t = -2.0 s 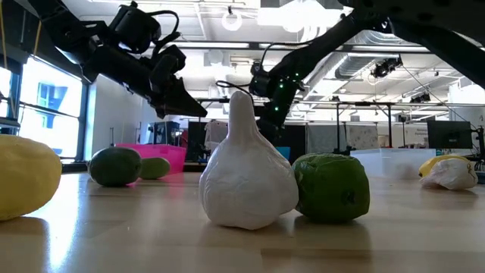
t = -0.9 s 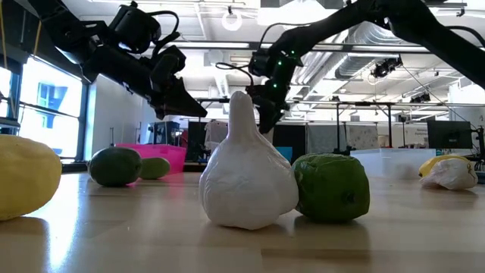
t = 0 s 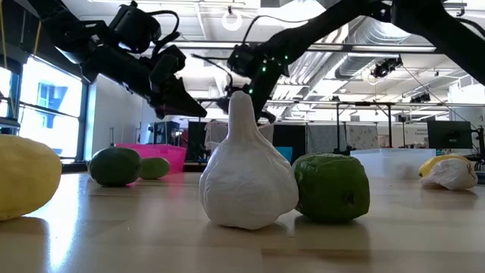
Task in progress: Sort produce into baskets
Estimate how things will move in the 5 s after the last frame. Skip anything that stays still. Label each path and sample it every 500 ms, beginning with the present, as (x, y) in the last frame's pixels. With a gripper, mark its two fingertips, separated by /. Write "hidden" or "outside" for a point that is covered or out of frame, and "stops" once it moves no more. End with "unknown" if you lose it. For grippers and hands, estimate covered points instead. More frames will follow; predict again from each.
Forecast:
small white garlic bulb: hidden hidden hidden hidden hidden hidden hidden hidden (344, 115) (371, 129) (384, 155)
robot's right gripper: (232, 138)/(232, 138) (243, 131)/(243, 131) (288, 123)/(288, 123) (298, 141)/(298, 141) (342, 127)/(328, 140) (339, 180)/(324, 185) (333, 180)/(328, 181) (302, 129)/(302, 129) (349, 108)/(349, 108) (375, 126)/(375, 126) (387, 150)/(387, 150)

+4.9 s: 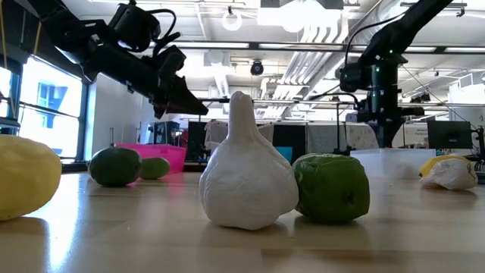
yellow lemon: (445, 169) (445, 169) (445, 169) (445, 169) (445, 169) (445, 169) (445, 169) (445, 169) (391, 142) (337, 114) (259, 120)
robot's left gripper: (208, 112)/(208, 112) (207, 114)/(207, 114) (206, 115)/(206, 115) (204, 119)/(204, 119) (202, 122)/(202, 122) stops
robot's right gripper: (386, 149)/(386, 149) (385, 156)/(390, 155) (377, 132)/(386, 132) (407, 110)/(408, 112) (432, 125)/(418, 132) (438, 143)/(417, 150) (437, 154)/(415, 159) (446, 159)/(421, 167) (462, 173)/(444, 178) (333, 118)/(335, 124) (255, 122)/(262, 126)

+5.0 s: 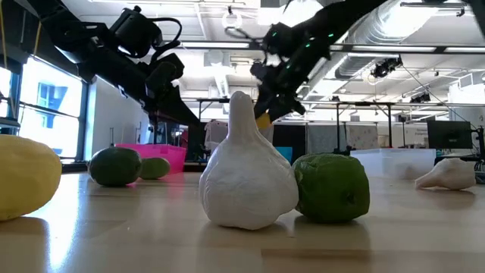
robot's left gripper: (200, 125)/(200, 125) (200, 125)/(200, 125) (199, 125)/(199, 125) (199, 126)/(199, 126) (199, 126)/(199, 126) (194, 129)/(194, 129) (163, 113)/(163, 113) (116, 118)/(116, 118) (88, 140)/(89, 138) (96, 162)/(100, 163) (110, 163)/(117, 162)
robot's right gripper: (255, 122)/(262, 126) (270, 146)/(272, 146) (269, 150)/(272, 150) (267, 158)/(271, 157) (267, 158)/(272, 157) (254, 118)/(254, 118) (218, 112)/(218, 112) (264, 88)/(264, 88) (305, 76)/(305, 76) stops

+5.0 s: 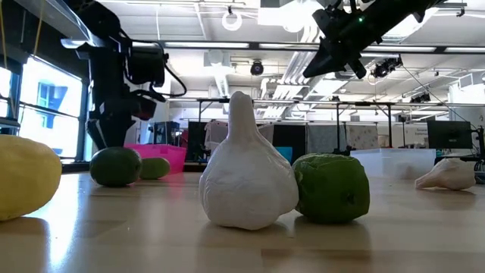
white garlic bulb: hidden hidden hidden hidden (161, 105) (210, 22) (222, 4) (226, 0) (227, 0) (228, 0) hidden
robot's left gripper: (110, 163)/(117, 162) (136, 160)/(135, 160) (127, 168)/(125, 170) (123, 168)/(122, 169) (160, 111)/(161, 106) (214, 29)/(214, 19) (230, 5)/outside (232, 1)/outside (232, 1)/outside outside outside
robot's right gripper: (304, 76)/(304, 76) (306, 78)/(306, 78) (306, 78)/(306, 78) (305, 78)/(305, 78) (282, 40)/(282, 40) outside/(259, 2) outside outside outside outside outside

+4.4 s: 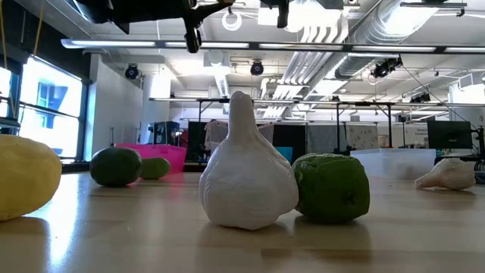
white garlic bulb: (228, 0) hidden hidden hidden hidden hidden (336, 83) (373, 121) (380, 141) (379, 156) hidden
robot's left gripper: outside outside outside (249, 1)/outside (247, 22)/outside (229, 37)/(228, 21) (212, 50)/(211, 41) (196, 56)/(195, 51) (194, 60)/(194, 55) (192, 63)/(192, 58) (191, 63)/(191, 58)
robot's right gripper: outside outside outside outside outside (281, 25)/(281, 25) (324, 83)/(324, 83) (365, 121)/(365, 121) (368, 142)/(368, 142) (371, 153)/(371, 153) (370, 154)/(377, 154)

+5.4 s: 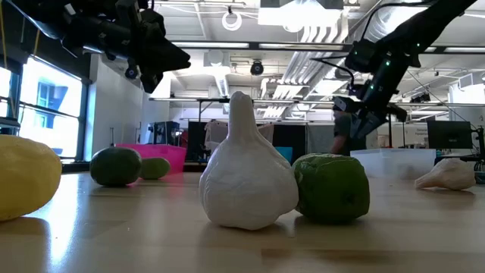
white garlic bulb: hidden hidden hidden hidden hidden hidden hidden hidden (62, 80) (158, 39) (220, 17)
robot's left gripper: (190, 64)/(189, 60) (186, 62)/(186, 61) (158, 61)/(157, 61) (104, 73)/(101, 70) (7, 105)/outside outside outside outside outside (138, 58)/(138, 58) (214, 31)/(214, 31)
robot's right gripper: (352, 136)/(358, 137) (316, 116)/(316, 116) (309, 92)/(309, 92) (312, 88)/(312, 88) (312, 109)/(312, 109) (314, 110)/(314, 110) (314, 110)/(314, 110) (314, 110)/(314, 110) (305, 97)/(305, 97) (268, 25)/(268, 27) outside/(264, 9)

